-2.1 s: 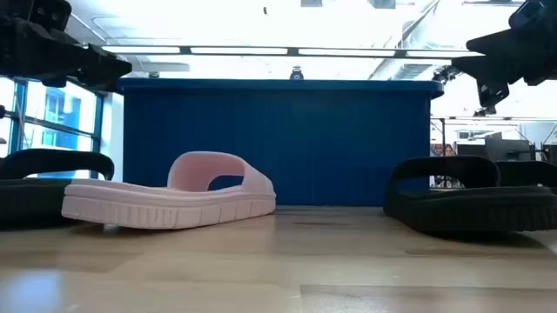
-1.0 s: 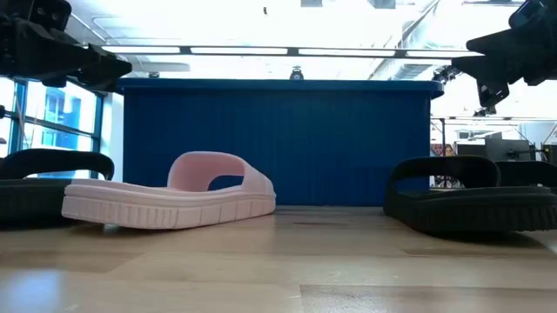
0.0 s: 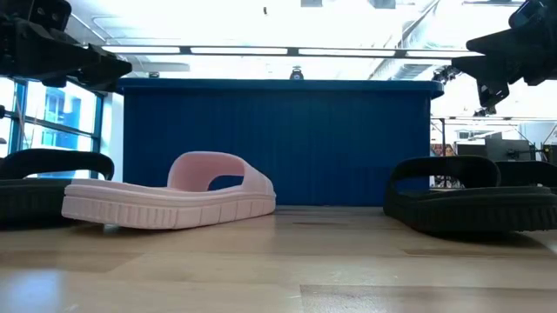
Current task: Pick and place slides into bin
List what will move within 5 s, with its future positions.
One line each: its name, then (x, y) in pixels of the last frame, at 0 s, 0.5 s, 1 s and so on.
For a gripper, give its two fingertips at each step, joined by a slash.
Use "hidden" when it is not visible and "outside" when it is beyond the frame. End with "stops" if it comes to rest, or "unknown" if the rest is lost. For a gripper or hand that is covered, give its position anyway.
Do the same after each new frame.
black slide sandal: (540, 191) (540, 191) (540, 191) (540, 191) (540, 191) (540, 191) (540, 191) (540, 191) (540, 191) (545, 191) (513, 151)
black slide sandal: (470, 197) (470, 197) (470, 197) (470, 197) (470, 197) (470, 197) (470, 197) (470, 197) (470, 197) (470, 197) (445, 198)
robot's left gripper: (132, 70)/(104, 63) (136, 66)/(110, 63) (100, 39)/(48, 30) (115, 50)/(74, 42) (133, 60)/(105, 56) (133, 65)/(105, 57) (139, 74)/(117, 67) stops
robot's right gripper: (466, 46)/(453, 61) (466, 46)/(453, 61) (466, 46)/(452, 60) (470, 43)/(455, 51) outside outside/(462, 12) (437, 14)/(425, 29) (485, 150)/(486, 147) (521, 177)/(520, 163) (528, 177)/(528, 172) (516, 143)/(516, 142)

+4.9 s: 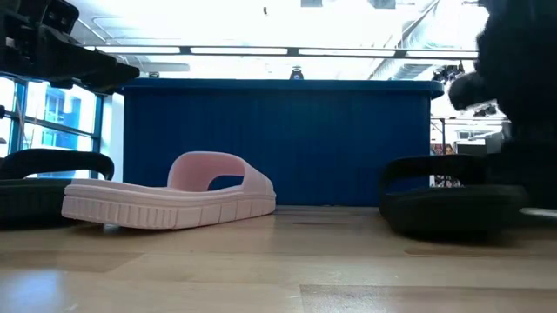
black slide sandal: (531, 177) (441, 50) hidden hidden hidden hidden hidden hidden hidden hidden hidden
black slide sandal: (453, 198) (417, 198) (410, 198) stops
robot's left gripper: (141, 74)/(121, 67) (141, 74)/(121, 67) (144, 76)/(127, 70) (138, 59)/(115, 42) outside (114, 5)/outside (119, 9)/outside (119, 10)/outside (120, 16)/outside (120, 21)/outside (124, 23)/outside
robot's right gripper: (528, 161)/(528, 160) (466, 11)/(466, 11) outside (356, 51)/(356, 51) (333, 135)/(333, 135) (352, 169)/(352, 168) (351, 175)/(353, 168) (354, 135)/(356, 128) (355, 61)/(361, 60) (352, 43)/(356, 43) (383, 129)/(378, 112)

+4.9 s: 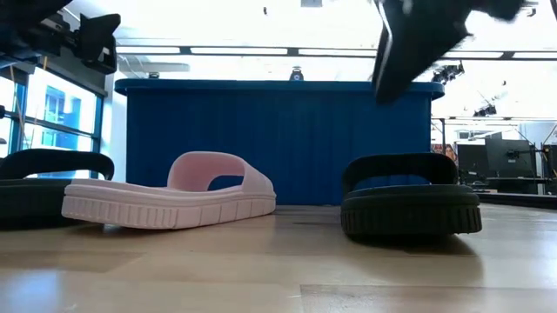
black slide sandal: (410, 198) (410, 198) (410, 198) (410, 198) (407, 198) (395, 196) (386, 194) (387, 195) (390, 196) stops
robot's left gripper: (121, 20)/outside (110, 14)/outside outside (165, 39)/(138, 32) (151, 35)/(112, 31) outside outside outside outside outside outside
robot's right gripper: (380, 107)/(377, 93) (385, 164)/(382, 146) (379, 171)/(378, 155) (377, 175)/(377, 158) (384, 196)/(383, 174) (381, 183)/(381, 161) (382, 184)/(383, 164) (392, 187)/(393, 166) (408, 195)/(409, 173) (407, 182)/(403, 162) (391, 41)/(378, 47)

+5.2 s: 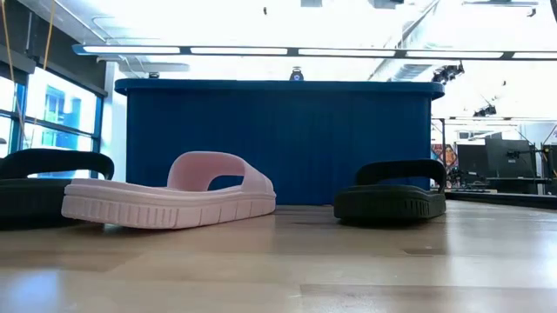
black slide sandal: (392, 194) (392, 194) (392, 194) (392, 194) (392, 194) (392, 194) (392, 194) (394, 194) (400, 170) (406, 146) hidden
robot's right gripper: outside/(398, 6) outside outside (439, 14)/(439, 14) (416, 128)/(413, 129) (400, 137)/(398, 135) (397, 171)/(395, 162) (396, 173)/(396, 161) (399, 176)/(400, 171) outside outside

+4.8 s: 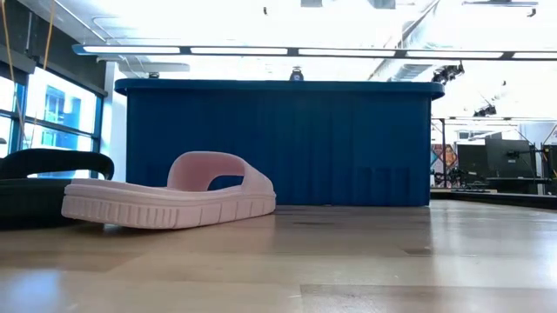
black slide sandal: (44, 190) (44, 190) (44, 190) (44, 190) (44, 190) (44, 190) (44, 190) (39, 191) (85, 63) hidden hidden
robot's left gripper: outside outside outside outside outside (76, 98)/(41, 107) (69, 142)/(59, 164) (53, 171)/(46, 190) (87, 46)/(87, 46) outside (237, 30)/(237, 31)
robot's right gripper: outside (336, 41)/(336, 41) (321, 116)/(321, 116) (328, 136)/(330, 132) (304, 102)/(311, 102) (265, 7)/(268, 16) outside outside/(291, 18) (340, 17)/(336, 29) (346, 8)/(342, 20) (350, 12)/(344, 23)

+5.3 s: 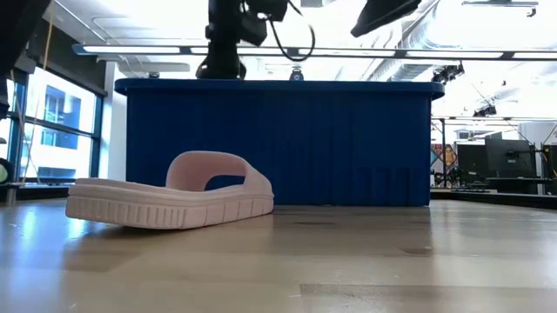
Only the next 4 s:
robot's left gripper: (218, 58)/(218, 58) (241, 98)/(241, 98) (217, 130)/(217, 130) (212, 150)/(211, 153) (204, 139)/(200, 146) (213, 95)/(209, 100) (219, 37)/(215, 40) outside outside
robot's right gripper: (359, 23)/(353, 34) (378, 44)/(376, 53) (413, 41)/(416, 49) (422, 20)/(424, 33) (404, 32)/(409, 41) (391, 42)/(394, 46) (310, 25)/(304, 29) (189, 52)/(185, 61) (235, 48)/(231, 52)

